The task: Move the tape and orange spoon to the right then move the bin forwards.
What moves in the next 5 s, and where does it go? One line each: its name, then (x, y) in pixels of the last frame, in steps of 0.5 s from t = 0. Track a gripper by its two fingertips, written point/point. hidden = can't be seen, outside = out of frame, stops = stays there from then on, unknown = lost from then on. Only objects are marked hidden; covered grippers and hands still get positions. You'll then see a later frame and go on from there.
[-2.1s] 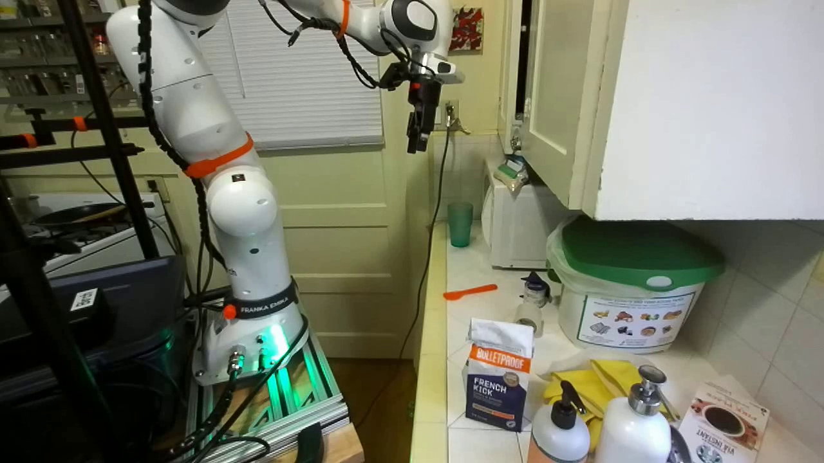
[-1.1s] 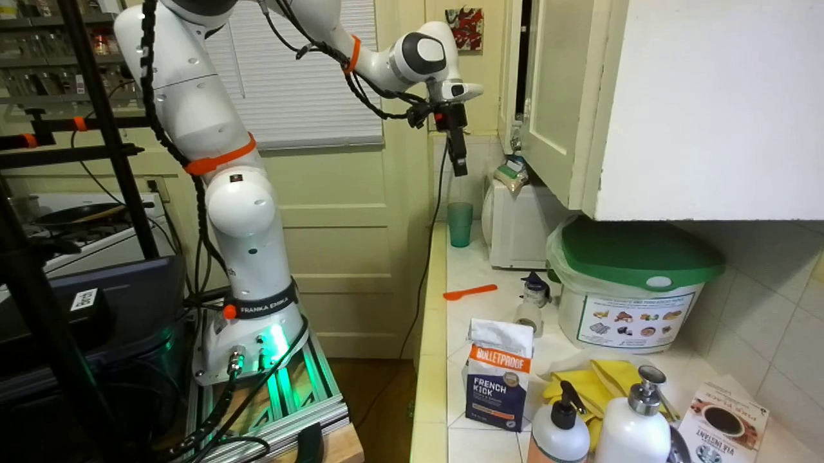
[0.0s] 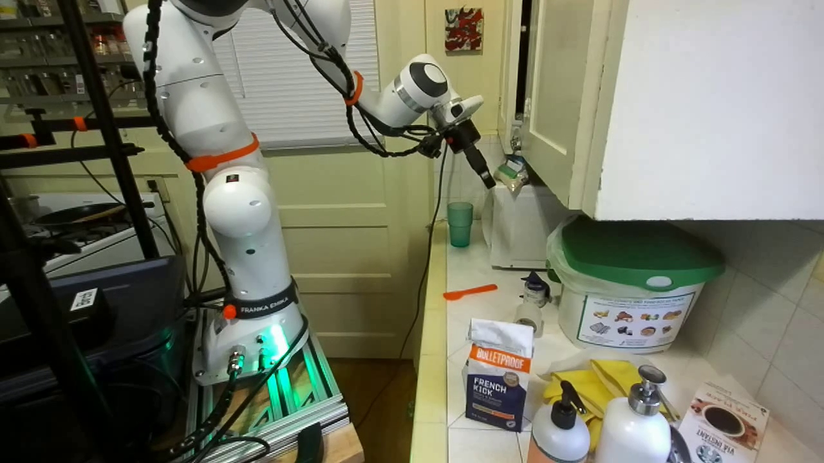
gripper: (494, 187)/(493, 187) (500, 210)/(498, 201) (505, 232)/(501, 215) (510, 256)/(508, 238) (522, 266)/(521, 252) (525, 283)/(523, 270) (530, 293)/(530, 280) (535, 300)/(536, 288) (540, 298)/(541, 285) (538, 302)/(538, 297) (530, 303)/(529, 300)

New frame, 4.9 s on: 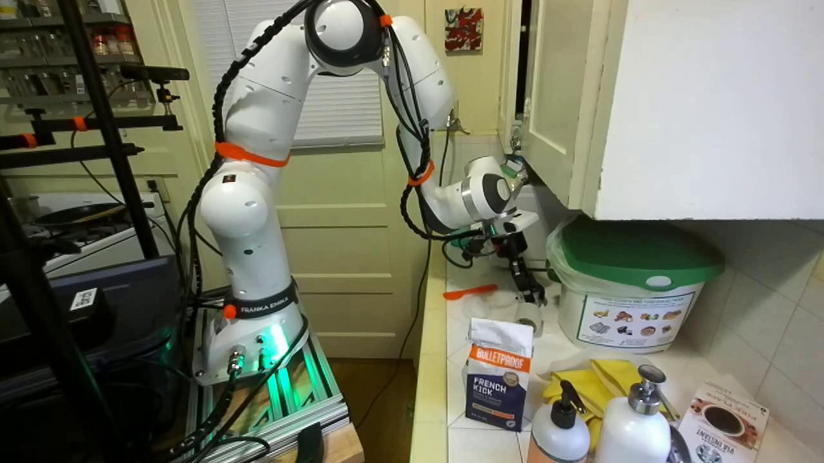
packing tape dispenser: (529, 316) (536, 327) (543, 338) (555, 347) stops
gripper: (531, 302)/(531, 300) (517, 308)/(516, 305) (519, 328)/(520, 325) (522, 351)/(525, 348) (515, 347)/(522, 336) (506, 299)/(514, 282) (496, 264)/(494, 252) (488, 259)/(482, 249) (484, 261)/(476, 252) (483, 272)/(476, 267) (482, 280)/(482, 280)

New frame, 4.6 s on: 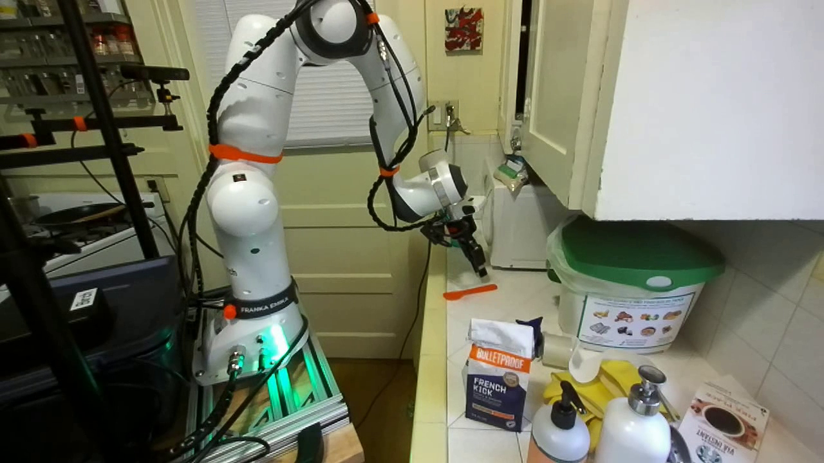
orange spoon: (470, 292) (470, 292) (470, 292) (472, 297) (472, 301) (467, 307) stops
gripper: (484, 275)/(479, 270) (482, 280)/(482, 280) (482, 282)/(482, 282) (481, 290)/(481, 290) (486, 300)/(486, 300) (479, 306)/(479, 306) (471, 300)/(471, 300) (466, 295)/(466, 295) (462, 298)/(459, 291) (462, 307)/(464, 290) (467, 314)/(470, 299)

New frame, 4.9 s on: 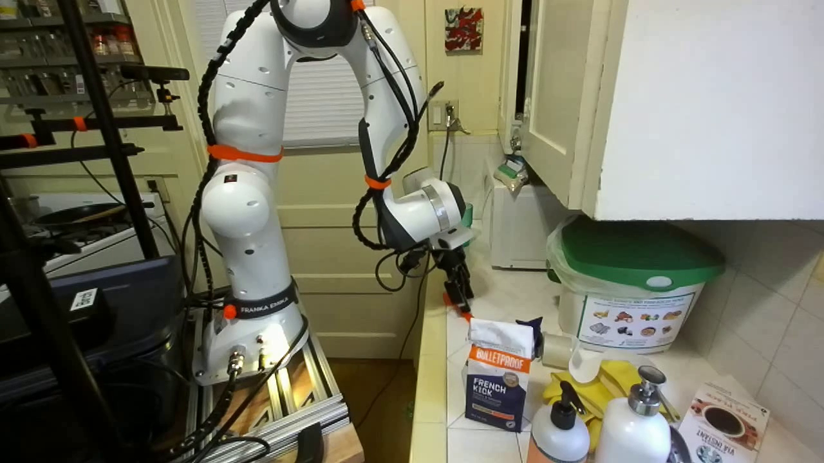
gripper: (467, 312)/(470, 298) (466, 317)/(469, 298) (467, 313)/(470, 300) (468, 311)/(469, 308) (460, 330)/(460, 330) (463, 339)/(463, 339) (473, 346)/(473, 346) (476, 352)/(490, 343) (477, 327)/(502, 307) (490, 290)/(512, 278) (514, 265)/(532, 258)

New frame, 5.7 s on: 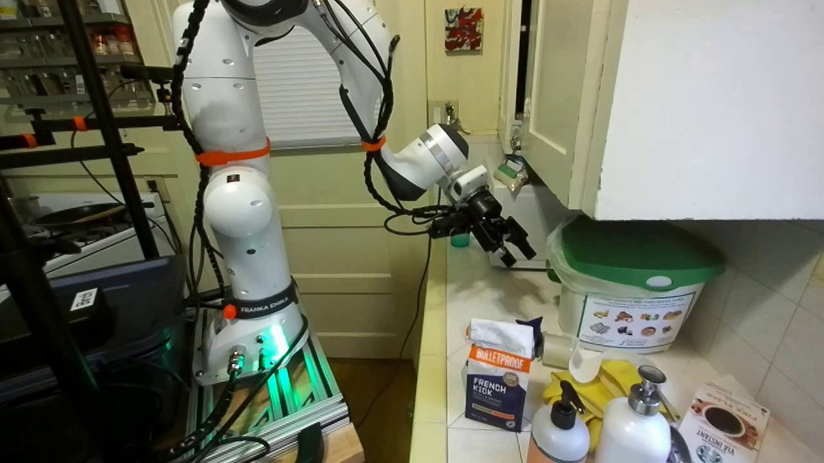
white bin with green lid: (630, 283) (630, 283) (630, 283) (630, 283) (631, 283) (632, 283) (628, 277) (623, 270) (606, 255) (608, 252) (600, 255)
gripper: (515, 264)/(533, 257) (519, 261)/(532, 253) (532, 266)/(535, 255) (535, 266)/(539, 256) (544, 271)/(548, 261) (552, 267)/(553, 255) (556, 273)/(557, 264) (555, 270)/(555, 266) (555, 253)/(556, 251) (555, 249)/(556, 246) (550, 238)/(551, 235)

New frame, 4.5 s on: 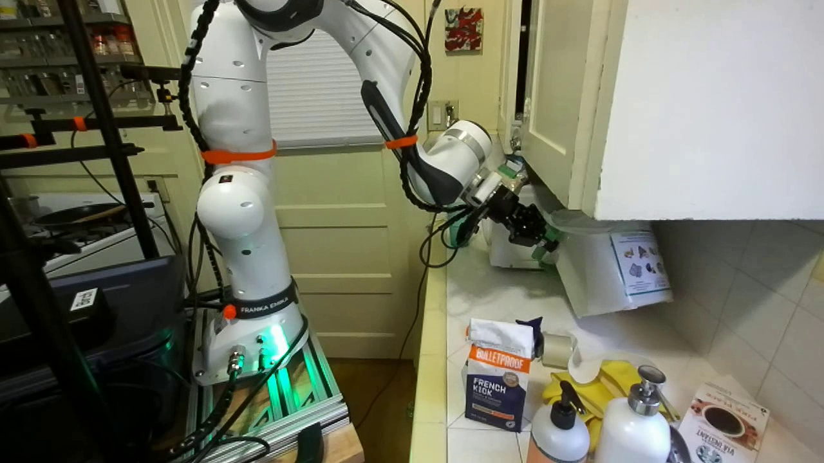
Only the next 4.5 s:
white bin with green lid: (608, 252) (599, 255) (589, 259) (572, 257) (550, 255) (528, 254) (512, 251) (505, 251) stops
gripper: (555, 248)/(556, 246) (549, 238)/(551, 235) (531, 257)/(533, 255) (514, 259)/(516, 257) (495, 257)/(497, 255) (469, 252)/(472, 251) (450, 249)/(453, 248) (444, 247)/(447, 246) (436, 250)/(439, 249) (436, 252)/(439, 252)

